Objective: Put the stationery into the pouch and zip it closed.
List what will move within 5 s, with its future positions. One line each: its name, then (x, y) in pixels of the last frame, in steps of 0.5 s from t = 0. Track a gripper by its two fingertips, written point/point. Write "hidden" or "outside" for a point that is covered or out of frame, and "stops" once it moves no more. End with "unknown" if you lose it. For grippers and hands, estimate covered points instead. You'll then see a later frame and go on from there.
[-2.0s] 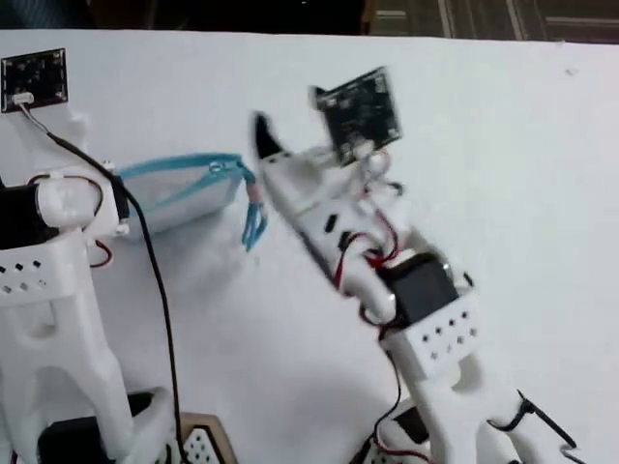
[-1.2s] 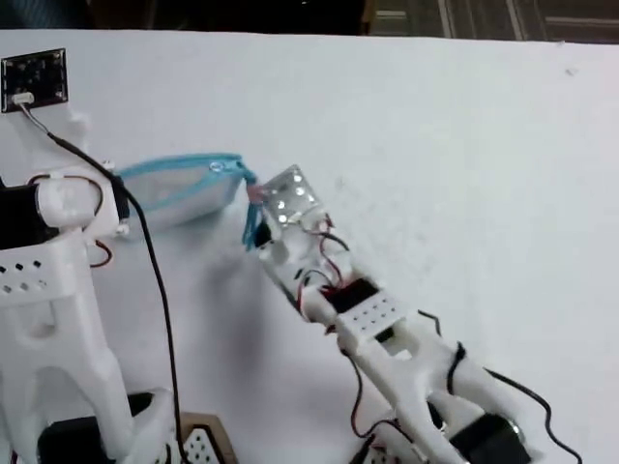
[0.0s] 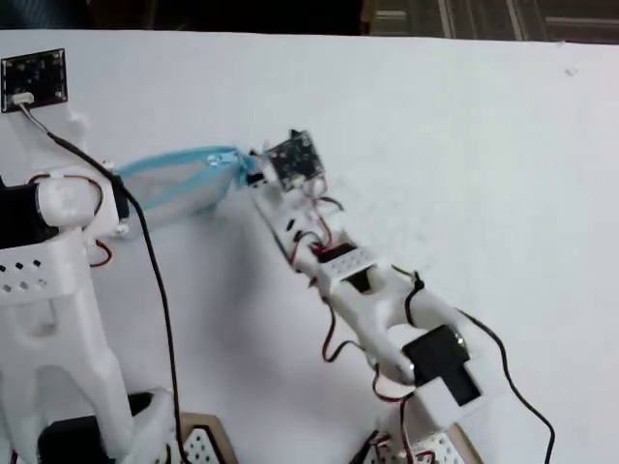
clear pouch with blue zipper: (174, 190) (174, 189) (174, 189) (183, 186) (201, 173) (250, 220) (243, 220) (241, 213) (240, 210) (235, 213) (227, 215)
left gripper: (116, 197)/(104, 192) (116, 197)/(104, 192) (116, 197)/(104, 192) (122, 191)/(111, 186) (143, 172)/(132, 167) (214, 102)/(143, 108) (44, 99)/(0, 121) (187, 213)/(125, 210) (263, 231)/(196, 227) (265, 219)/(204, 217) (241, 215)/(200, 211)
right gripper: (251, 153)/(293, 130) (278, 115)/(287, 111) (303, 111)/(313, 106) (349, 92)/(362, 85) (363, 72)/(374, 63) (281, 98)/(293, 86) (243, 68)/(255, 58) (228, 51)/(241, 40) (221, 44)/(235, 33) (220, 45)/(233, 33) (215, 42)/(233, 30)

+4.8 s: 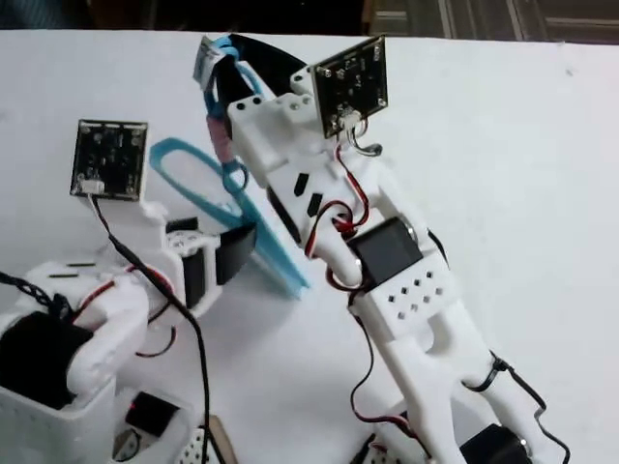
clear pouch with blue zipper: (230, 216) (222, 215) (260, 208) (298, 201) (336, 194) (346, 206) stops
left gripper: (255, 224)/(197, 219) (219, 202)/(204, 197) (211, 219)/(198, 216) (204, 236)/(192, 234) (196, 253)/(187, 252) (168, 242)/(158, 235) (162, 243)/(150, 234) (169, 263)/(158, 256) (168, 278)/(157, 272) (163, 292)/(153, 286) (163, 304)/(153, 297)
right gripper: (218, 45)/(230, 34) (211, 36)/(238, 24) outside outside outside (401, 150)/(429, 143) (394, 214)/(426, 194) (378, 272)/(401, 258) (375, 291)/(393, 282) (376, 302)/(390, 295) (377, 308)/(389, 304)

